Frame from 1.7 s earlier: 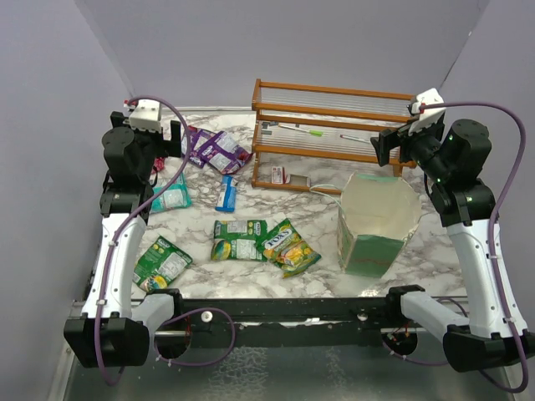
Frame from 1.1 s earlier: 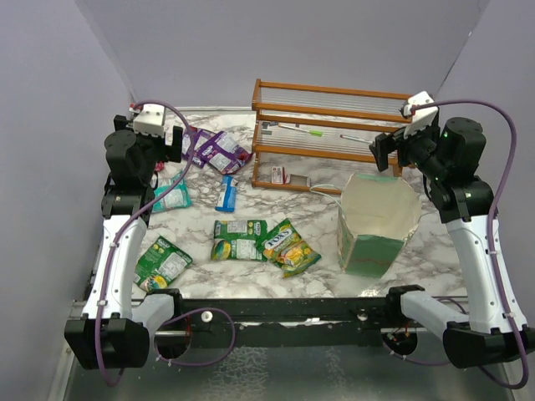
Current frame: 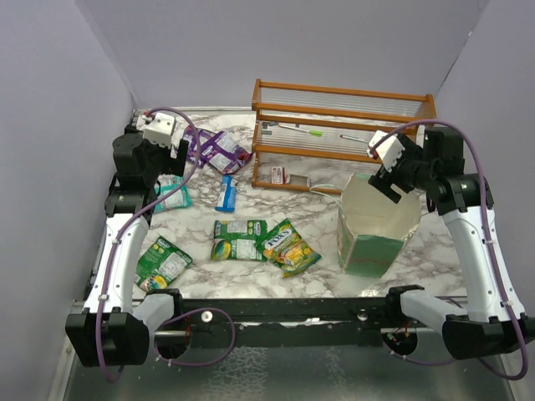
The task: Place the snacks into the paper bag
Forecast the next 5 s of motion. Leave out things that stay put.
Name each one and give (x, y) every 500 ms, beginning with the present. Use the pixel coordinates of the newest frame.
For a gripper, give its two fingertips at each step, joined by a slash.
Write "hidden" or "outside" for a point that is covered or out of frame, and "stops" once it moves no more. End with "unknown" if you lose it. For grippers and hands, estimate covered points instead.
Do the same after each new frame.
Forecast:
purple snack pouch: (199, 147) (199, 147) (199, 147) (199, 147) (199, 147) (199, 147) (193, 139) (185, 130) (209, 125) (258, 132) (286, 139)
green paper bag: (376, 224) (374, 219) (371, 215) (374, 213) stops
robot's left gripper: (147, 143)/(181, 152) (154, 147)/(187, 156) (156, 148)/(188, 156) (158, 152)/(188, 158) (160, 129)/(185, 133) (177, 134)/(194, 137) (189, 139)/(192, 139) (184, 128)/(185, 128) (180, 100)/(181, 100) (255, 115)/(256, 115) (283, 131)/(284, 132)
robot's right gripper: (380, 185)/(398, 158) (379, 178)/(382, 170) (365, 165)/(367, 161) (360, 171)/(368, 148) (356, 172)/(373, 141) (351, 172)/(367, 142) (347, 177)/(363, 147) (344, 171)/(362, 142) (333, 160)/(348, 133) (320, 148)/(328, 121) (309, 148)/(311, 130)

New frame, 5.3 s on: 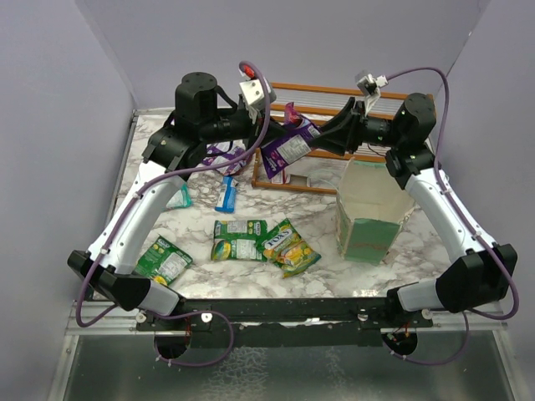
purple snack pouch: (290, 144) (298, 144) (350, 135) (382, 154) (377, 184) (377, 192) (377, 203) (376, 209) (373, 213) (373, 220) (375, 223)
robot's left gripper: (287, 131)/(287, 131) (285, 127)/(291, 140) (263, 115)/(278, 143) (242, 110)/(259, 139) (241, 115)/(258, 143) (242, 118)/(259, 146) (242, 120)/(259, 148) (242, 121)/(258, 149) (238, 123)/(255, 150) (212, 137)/(234, 157) (182, 160)/(205, 170)
robot's right gripper: (308, 141)/(309, 135) (316, 141)/(317, 139) (366, 137)/(368, 134) (402, 162)/(405, 159) (393, 185)/(395, 183) (392, 191)/(394, 189) (390, 201)/(392, 199) (387, 210)/(388, 207) (379, 214)/(384, 207) (377, 204)/(390, 187) (370, 176)/(388, 155)

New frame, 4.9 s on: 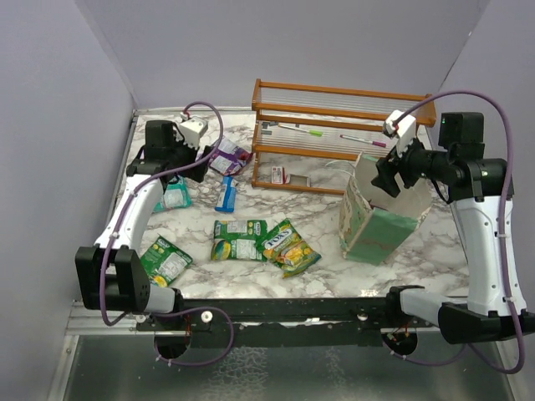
purple snack pouch: (225, 155) (225, 155) (225, 155) (227, 156) (223, 154) (206, 141) (223, 159) (262, 208) (286, 203) (297, 204) (298, 192)
robot's left gripper: (183, 158)/(207, 169) (192, 153)/(211, 160) (200, 153)/(214, 157) (207, 157)/(213, 159) (211, 160)/(211, 160) (200, 131)/(201, 132) (229, 148)/(229, 149) (256, 194)/(256, 195) (273, 189)/(273, 189) (285, 185)/(285, 186) (289, 175)/(289, 176)
robot's right gripper: (373, 181)/(390, 160) (359, 169)/(374, 147) (356, 169)/(370, 148) (354, 170)/(368, 150) (355, 170)/(370, 151) (358, 174)/(374, 153) (352, 177)/(365, 152) (346, 193)/(354, 162) (341, 182)/(342, 152) (323, 180)/(323, 151) (313, 181)/(312, 163)

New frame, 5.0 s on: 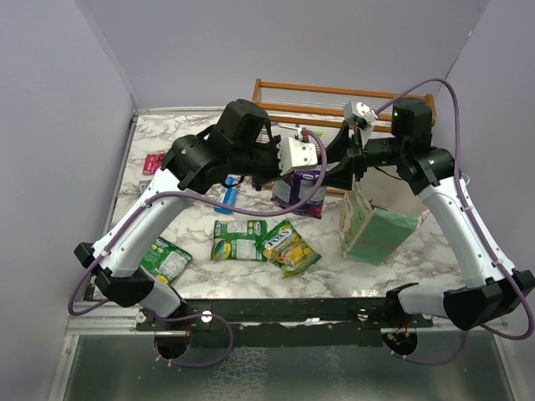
purple snack pouch: (298, 192) (298, 188) (310, 185) (353, 155) (389, 149) (392, 174) (389, 184) (389, 183) (387, 187) (379, 196) (376, 207)
robot's left gripper: (289, 175)/(289, 176) (290, 173)/(291, 174) (280, 149)/(285, 189) (236, 128)/(251, 167) (215, 137)/(234, 172) (210, 143)/(230, 176) (202, 150)/(224, 181) (183, 154)/(210, 179) (176, 155)/(204, 176) (177, 158)/(205, 178) (179, 158)/(207, 177)
robot's right gripper: (313, 181)/(312, 163) (310, 178)/(310, 177) (324, 174)/(324, 172) (373, 151)/(374, 149) (408, 147)/(410, 145) (405, 172)/(406, 170) (396, 185)/(397, 184) (397, 178)/(398, 177) (394, 183)/(397, 182) (386, 194)/(389, 192) (379, 198)/(383, 194)

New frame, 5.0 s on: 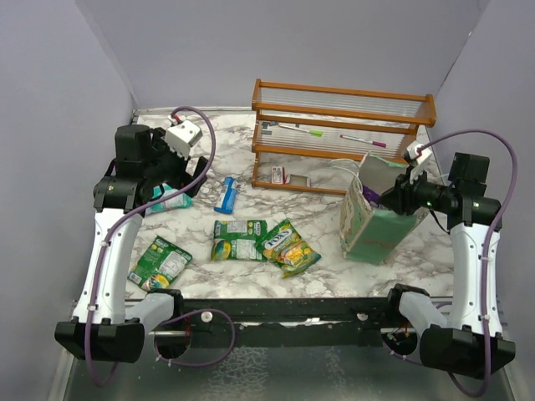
purple snack pouch: (376, 207) (373, 220) stops
green snack pouch: (239, 240) (239, 240) (239, 240) (240, 241) (241, 242) (242, 243) (242, 244) (237, 219) (244, 196) (260, 174) (268, 163)
robot's left gripper: (179, 158)/(207, 177) (182, 161)/(209, 179) (195, 186)/(217, 201) (205, 210)/(221, 223) (212, 226)/(224, 233) (222, 231)/(227, 234) (227, 230)/(227, 230) (221, 206)/(221, 206) (232, 186)/(232, 186) (242, 159)/(242, 160) (248, 146)/(248, 147)
robot's right gripper: (379, 198)/(383, 194) (379, 190)/(389, 181) (380, 184)/(393, 173) (379, 186)/(393, 175) (378, 188)/(392, 177) (377, 193)/(390, 181) (377, 192)/(390, 181) (377, 184)/(388, 173) (376, 164)/(386, 150) (349, 151)/(355, 134) (323, 145)/(325, 125)

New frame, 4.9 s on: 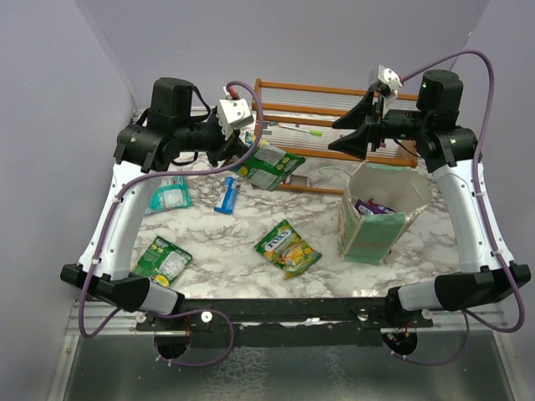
green snack pouch: (267, 164) (271, 160) (271, 159) (273, 157) (297, 145) (351, 125) (381, 142) (388, 165) (392, 182) (390, 185) (384, 187)
robot's left gripper: (247, 149)/(247, 149) (251, 144)/(251, 145) (253, 143)/(254, 143) (254, 143)/(254, 144) (236, 123)/(249, 149) (209, 117)/(232, 147) (184, 128)/(213, 149) (182, 127)/(212, 147) (184, 127)/(214, 148) (186, 129)/(215, 150) (187, 131)/(216, 151)
robot's right gripper: (328, 145)/(331, 126) (303, 154)/(302, 131) (286, 158)/(286, 143) (287, 155)/(287, 152) (305, 150)/(306, 147) (372, 134)/(374, 131) (399, 152)/(402, 149) (409, 184)/(412, 181) (408, 190)/(411, 188) (406, 191)/(409, 189) (397, 191)/(400, 189)

